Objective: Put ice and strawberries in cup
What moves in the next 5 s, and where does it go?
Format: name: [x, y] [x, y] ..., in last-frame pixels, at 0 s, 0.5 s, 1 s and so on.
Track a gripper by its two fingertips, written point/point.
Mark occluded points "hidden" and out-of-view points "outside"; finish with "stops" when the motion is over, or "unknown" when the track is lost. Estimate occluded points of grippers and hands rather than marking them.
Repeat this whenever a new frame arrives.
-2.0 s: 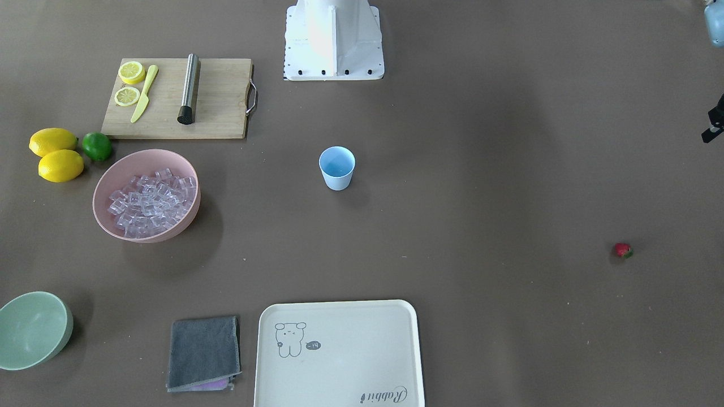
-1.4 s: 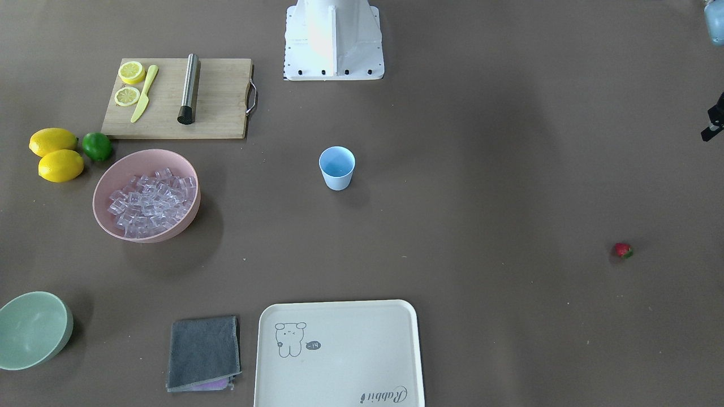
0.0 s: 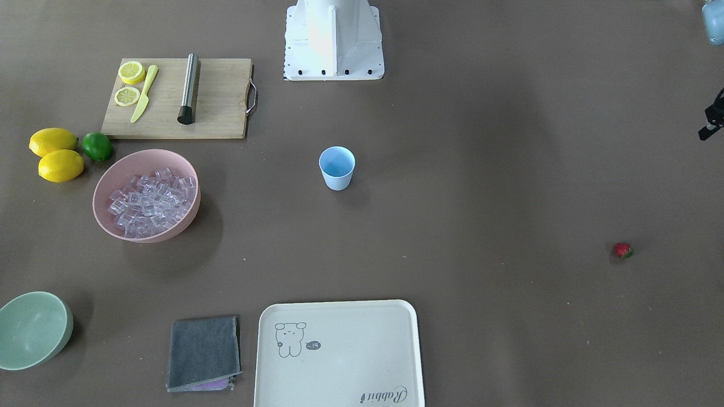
robot's left gripper: outside/[699, 137] outside/[699, 136] outside/[699, 136] outside/[699, 137] outside/[699, 137] outside/[701, 136] outside/[703, 134] outside/[718, 125] outside/[720, 124] outside/[720, 123] outside
robot's right gripper: outside outside [12, 176]/outside [93, 186]/[49, 194] [118, 184]/[80, 179] [119, 189]/[90, 174] [113, 203]/[101, 177] [94, 216]/[101, 187] [94, 216]/[109, 189] [116, 212]/[128, 186] [112, 202]/[123, 178]

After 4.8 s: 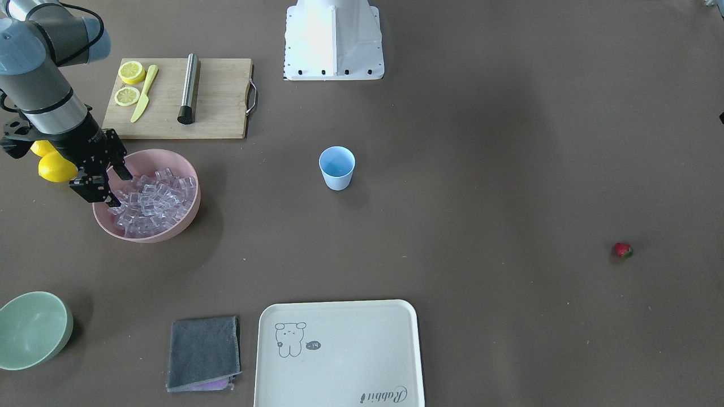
clear ice cube: [119, 203] [119, 203] [119, 203] [119, 203] [119, 203] [119, 203] [123, 201] [139, 192] [161, 182] [239, 159] [305, 143]
robot's right gripper: [117, 206]/[128, 181] [110, 202]/[121, 178] [114, 205]/[125, 181] [111, 213]/[122, 188] [110, 215]/[121, 191] [111, 217]/[121, 193] [117, 212]/[122, 199] [116, 206]/[120, 198] [159, 190]/[162, 181] [275, 158]/[273, 151] [323, 138]/[320, 131]

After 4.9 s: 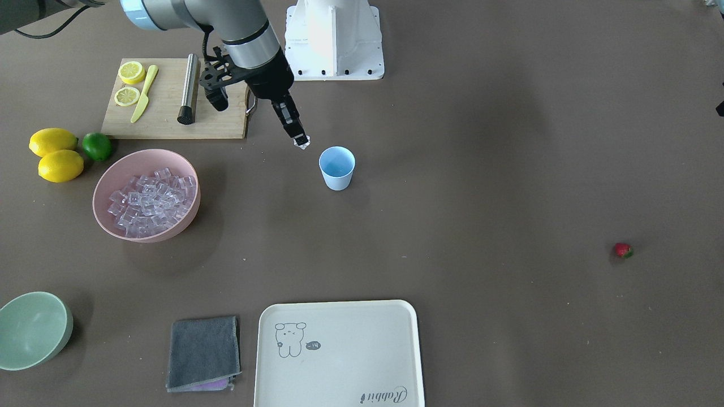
clear ice cube: [302, 141] [315, 152] [329, 163] [338, 171] stops
robot's left gripper: outside/[717, 113] outside/[716, 111] outside/[717, 111] outside/[718, 111] outside/[720, 111] outside/[719, 111] outside/[723, 110] outside outside stops
robot's right gripper: [318, 138]/[315, 131] [338, 145]/[334, 138] [339, 153]/[335, 146] [339, 158]/[329, 143] [291, 178]/[275, 168] [229, 200]/[205, 197] [185, 206]/[155, 212] [178, 204]/[145, 217] [176, 206]/[146, 221] [176, 216]/[147, 232] [169, 220]/[146, 233]

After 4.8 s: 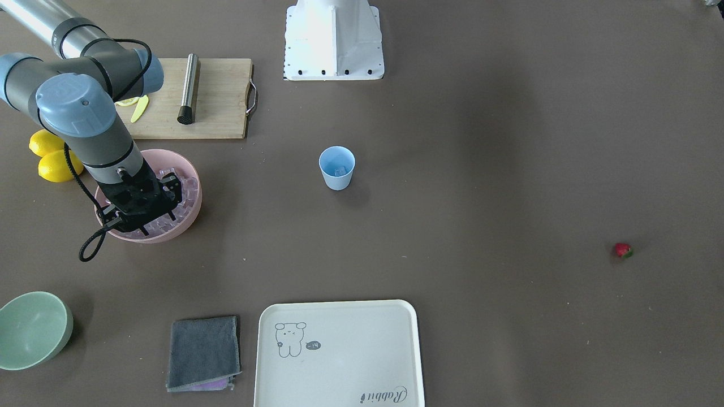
robot's right gripper: [172, 219]/[146, 232] [161, 224]/[150, 230] [150, 228]/[149, 228] [145, 220]/[142, 221] [158, 196]/[125, 207] [160, 190]/[128, 200] [165, 186]/[126, 198] [167, 186]/[130, 197] [164, 186]/[129, 196] [159, 186]/[127, 195] [157, 184]/[137, 190]

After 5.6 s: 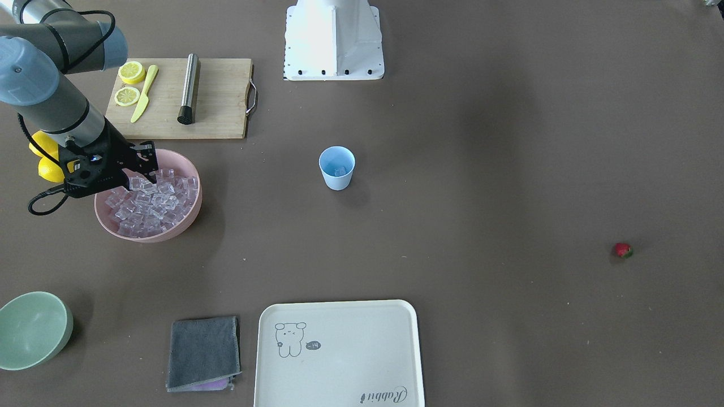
clear ice cube: [140, 183] [207, 169] [274, 154] [324, 146] [328, 156] [332, 166] stops
robot's left gripper: outside outside outside outside outside outside outside outside/[710, 164] [661, 230]/[624, 228] [652, 246]/[617, 245] [644, 249]/[613, 249]
robot's right gripper: [156, 181]/[136, 187] [222, 170]/[201, 175] [306, 151]/[286, 156] [336, 141]/[317, 146] [345, 148]/[326, 152] [353, 148]/[320, 154] [332, 151]/[289, 159] [237, 169]/[188, 177] [163, 176]/[110, 184] [144, 179]/[92, 185] [143, 179]/[90, 185]

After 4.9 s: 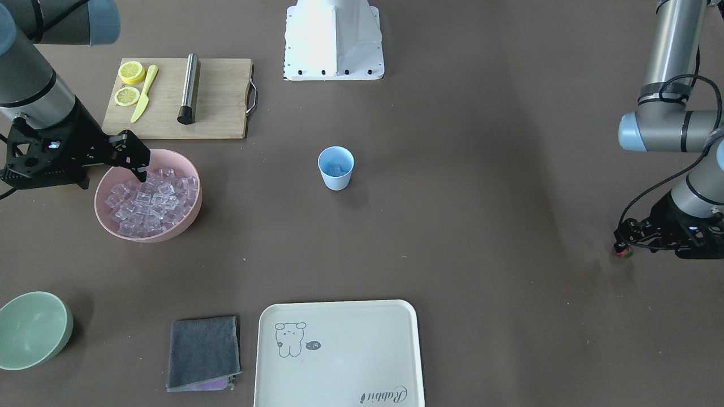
red strawberry: [622, 250] [621, 252] [620, 253] [593, 244] [502, 206] [411, 168] [362, 156] [348, 164] [334, 173] stops
robot's left gripper: [646, 249]/[614, 249] [637, 249]/[610, 249] [631, 250]/[612, 250] [613, 252]/[599, 253] [518, 210]/[506, 212] [406, 163]/[392, 165] [354, 156]/[340, 158] [343, 156]/[328, 158] [388, 161]/[348, 163] [560, 192]/[511, 190] outside/[679, 170]
robot's right gripper: [143, 179]/[90, 185] [144, 179]/[91, 186] [144, 179]/[91, 186] [134, 181]/[80, 188] [94, 190]/[37, 198] [60, 198]/[2, 205] [45, 196]/outside [39, 196]/outside [22, 197]/outside outside outside

